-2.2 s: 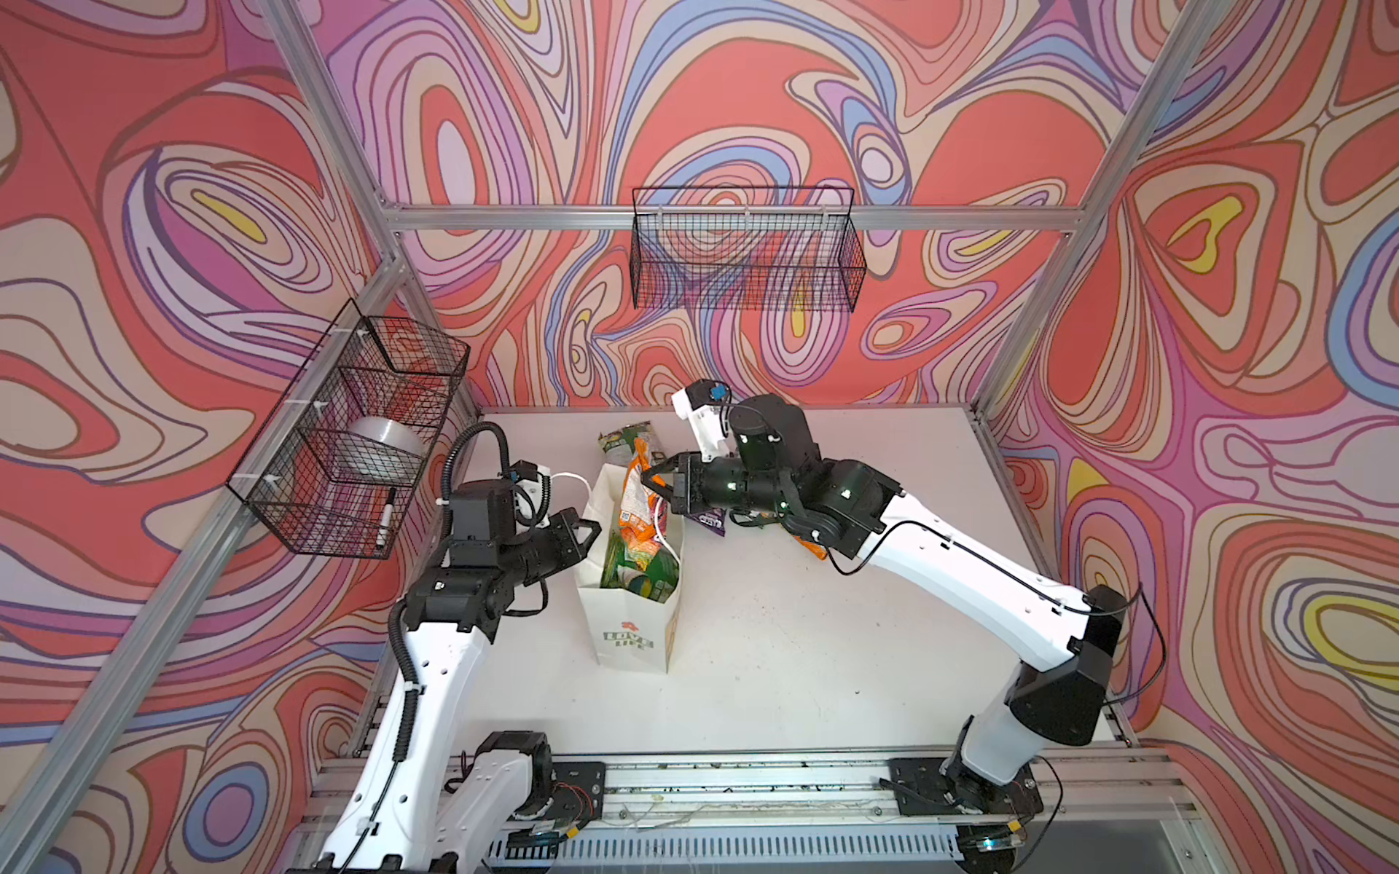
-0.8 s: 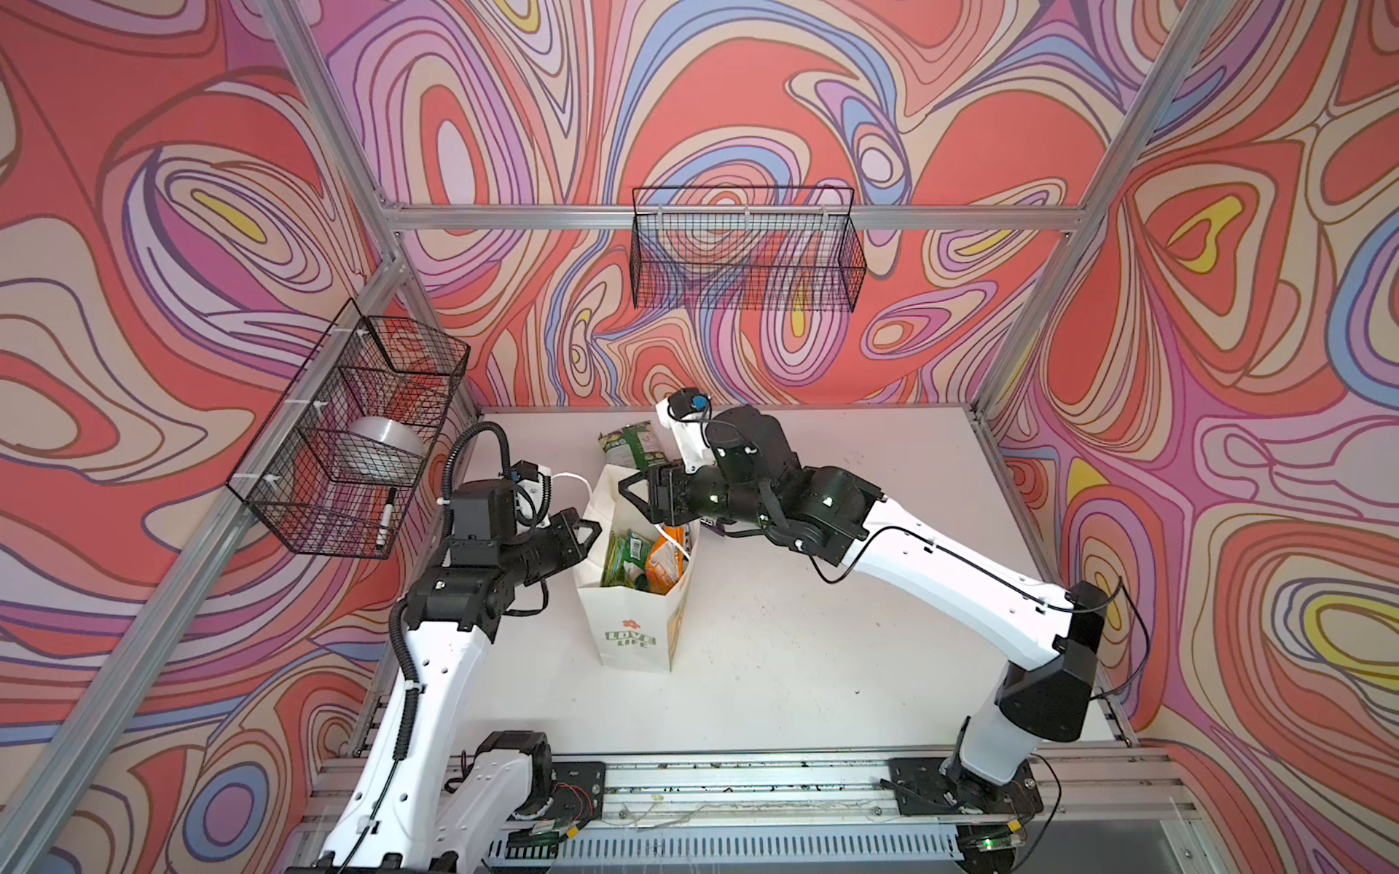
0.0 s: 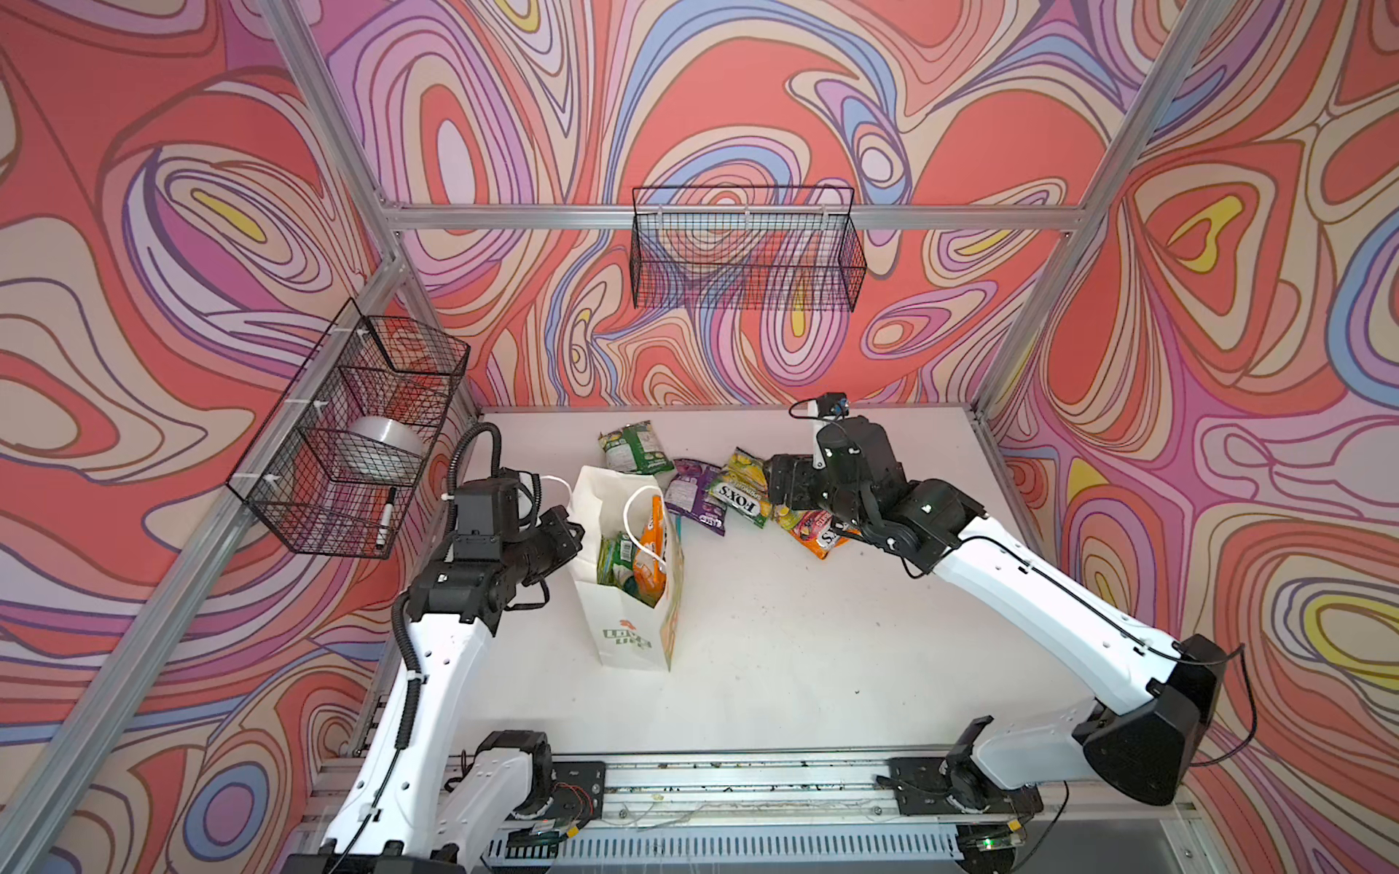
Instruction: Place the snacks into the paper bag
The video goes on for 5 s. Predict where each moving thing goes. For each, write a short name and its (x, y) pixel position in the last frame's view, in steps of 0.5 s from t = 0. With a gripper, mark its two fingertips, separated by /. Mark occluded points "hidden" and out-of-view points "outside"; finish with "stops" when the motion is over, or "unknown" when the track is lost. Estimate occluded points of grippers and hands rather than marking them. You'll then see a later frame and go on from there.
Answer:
pink and orange candy packet: (811, 522) (811, 522) (811, 522) (811, 522) (809, 520) (805, 518) (803, 527) (811, 522) (825, 503) (813, 447) (720, 412)
robot's right gripper: (764, 466)/(816, 465) (805, 484)/(853, 491) (814, 495)/(862, 507) (817, 513)/(862, 531) (814, 514)/(857, 530) (810, 518)/(842, 531) (816, 526)/(825, 531) (831, 521)/(833, 521) (846, 502)/(847, 503) (846, 450)/(847, 451) (736, 400)/(737, 400)

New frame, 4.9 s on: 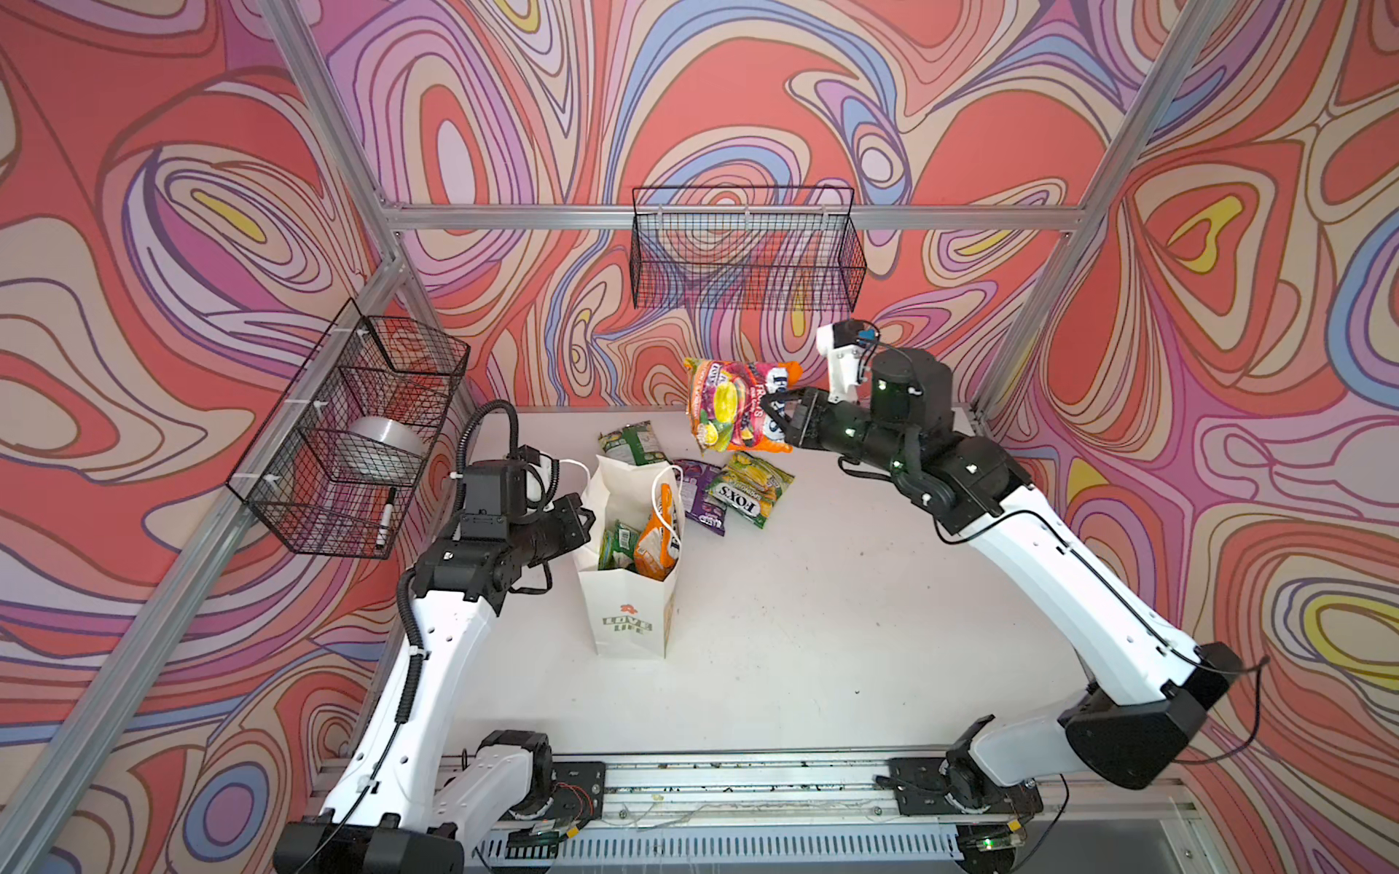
pink and orange candy packet: (741, 406) (636, 433) (634, 487) (639, 500) (644, 512) (649, 530) (651, 558) (648, 560) stops
robot's right gripper: (764, 401)/(765, 401) (659, 422)/(660, 422) (655, 470)/(656, 470) (666, 483)/(667, 482) (666, 497)/(667, 496) (657, 501)/(658, 500) (631, 525)/(645, 515) (649, 484)/(688, 460) (683, 469)/(743, 454) (662, 507)/(695, 500) (652, 481)/(652, 481)

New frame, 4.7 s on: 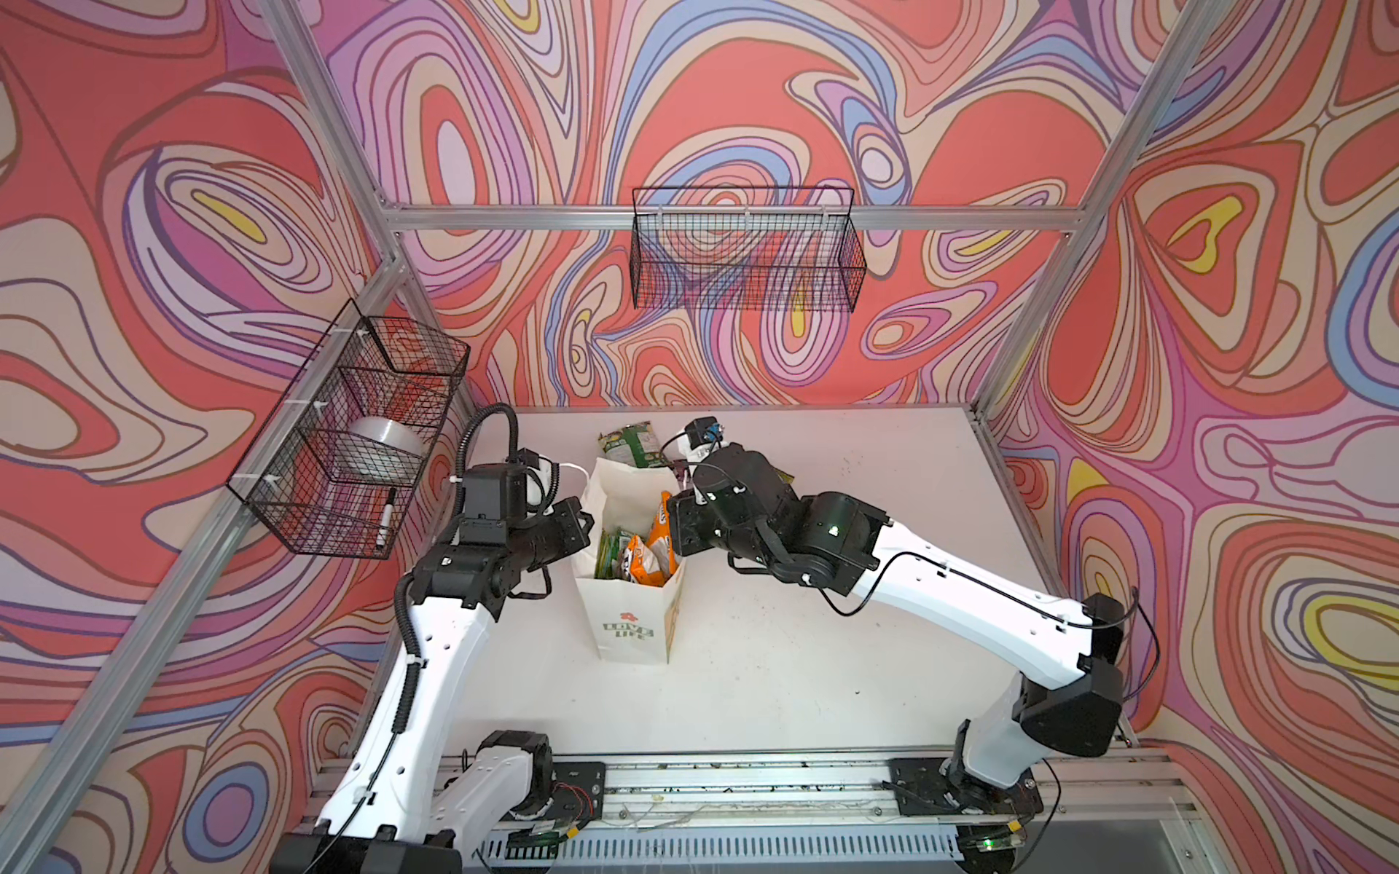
robot's right gripper: (669, 503)/(669, 503) (652, 481)/(652, 481) (642, 501)/(666, 491) (705, 460)/(762, 439) (796, 438)/(841, 451) (783, 481)/(816, 502) (761, 470)/(790, 487) (735, 489)/(767, 496) (740, 491)/(765, 497) (752, 498)/(755, 499) (769, 516)/(772, 517)

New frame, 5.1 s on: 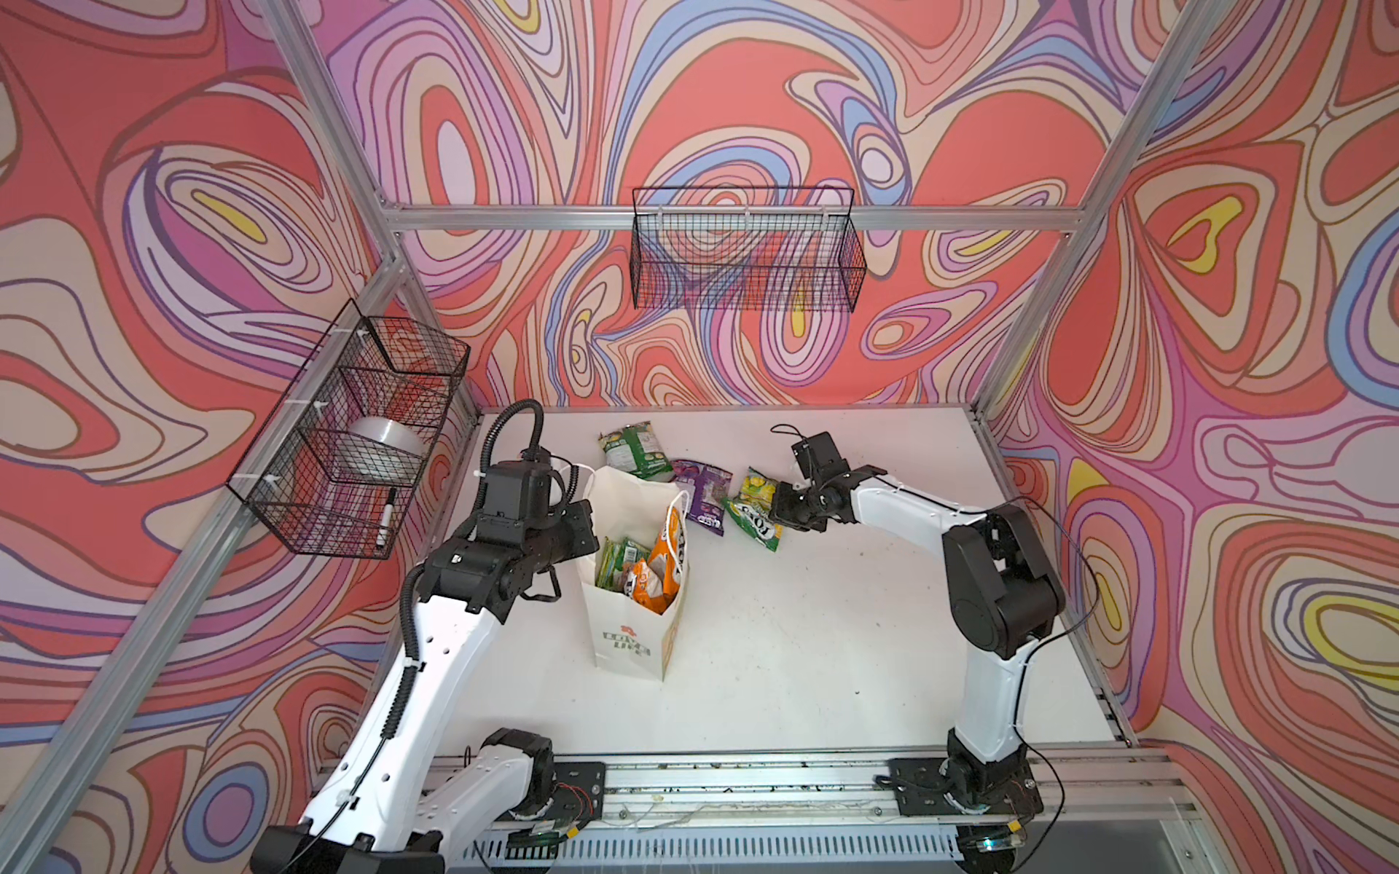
green and yellow Fox's packet: (756, 509) (759, 476) (763, 444) (691, 426) (633, 457) (631, 465) (632, 472) (640, 495) (648, 517) (651, 526) (647, 543)
robot's right gripper: (771, 516)/(775, 517) (795, 494)/(799, 495) (780, 456)/(784, 457) (697, 437)/(701, 437) (645, 467)/(649, 466) (645, 426)/(649, 425) (643, 474)/(647, 472) (658, 496)/(662, 495) (665, 518)/(669, 517) (667, 526)/(672, 525) (658, 529)/(676, 524)

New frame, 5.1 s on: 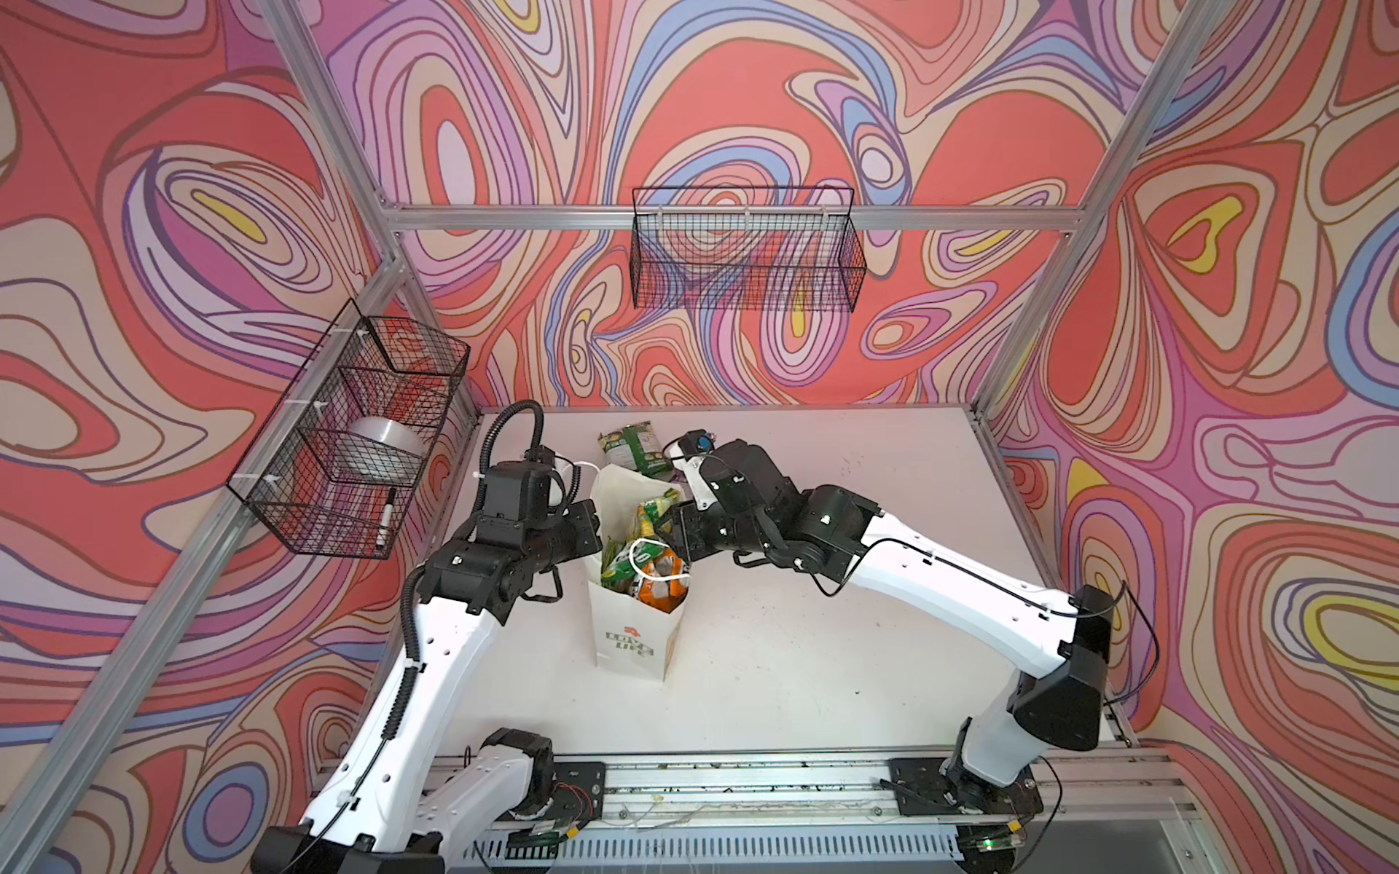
white paper bag: (638, 577) (638, 577) (638, 577) (638, 577) (638, 577) (667, 572) (719, 556) (813, 520) (812, 529) stops
orange snack packet: (669, 570) (669, 566) (669, 565) (669, 564) (669, 564) (690, 548) (735, 522) (831, 485) (832, 501) stops
pink and orange candy packet: (651, 590) (651, 590) (651, 591) (651, 591) (651, 592) (677, 570) (726, 539) (821, 499) (823, 516) stops
green and yellow Fox's packet: (645, 548) (636, 557) (637, 556) (638, 554) (638, 553) (661, 539) (709, 517) (806, 483) (809, 498) (799, 498) (791, 498)
robot's left gripper: (596, 522)/(597, 522) (596, 522)/(597, 522) (597, 522)/(598, 522) (597, 522)/(598, 522) (597, 522)/(598, 522) (598, 524)/(599, 524) (689, 507)/(690, 507) (774, 481)/(776, 481) (782, 479)/(787, 478) (728, 469)/(790, 466) (652, 489)/(718, 498)
robot's right gripper: (656, 527)/(675, 521) (645, 505)/(688, 489) (670, 515)/(727, 501) (679, 499)/(728, 482) (629, 563)/(668, 548) (629, 524)/(629, 524) (746, 437)/(746, 437) (826, 418)/(826, 418) (840, 443)/(843, 444) (857, 431)/(911, 443) (916, 440)/(980, 456)

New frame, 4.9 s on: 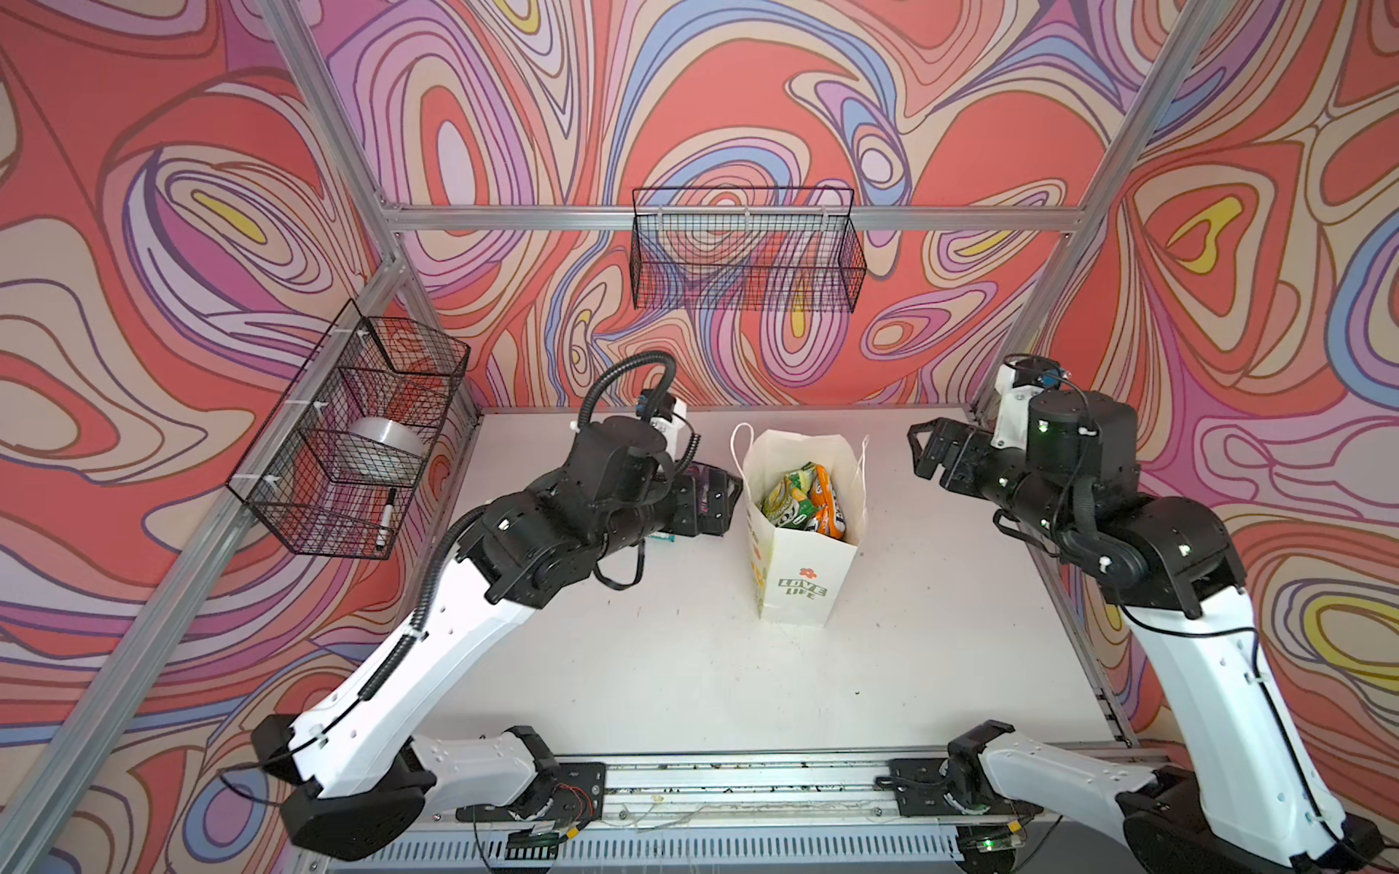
purple snack packet: hidden (697, 494) (697, 494) (697, 494) (697, 494) (697, 496) (697, 496) (699, 489) (689, 478) (658, 475) (677, 473)
robot's left gripper: (673, 477)/(740, 485) (587, 533)/(655, 534) (598, 546)/(662, 542) (580, 539)/(640, 527) (609, 536)/(652, 516) (673, 481)/(721, 482) (672, 490)/(706, 492) (692, 488)/(694, 488) (681, 457)/(683, 457) (638, 478)/(641, 477) (606, 477)/(608, 477)
robot's right gripper: (911, 430)/(974, 447) (874, 505)/(921, 515) (844, 500)/(888, 507) (855, 489)/(855, 489) (847, 492)/(847, 492) (842, 495)/(842, 495) (843, 498)/(843, 498) (845, 501)/(845, 501) stops

